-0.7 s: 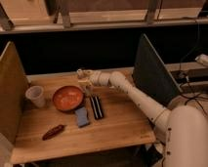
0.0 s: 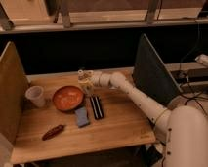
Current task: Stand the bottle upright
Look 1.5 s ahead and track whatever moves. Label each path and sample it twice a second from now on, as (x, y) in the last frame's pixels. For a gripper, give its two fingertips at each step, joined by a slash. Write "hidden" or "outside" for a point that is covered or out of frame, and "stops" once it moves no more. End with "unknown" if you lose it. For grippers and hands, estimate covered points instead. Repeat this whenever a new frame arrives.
robot's right gripper: (80, 77)/(81, 75) (78, 82)/(83, 71) (77, 85)/(85, 69) (77, 85)/(85, 69)

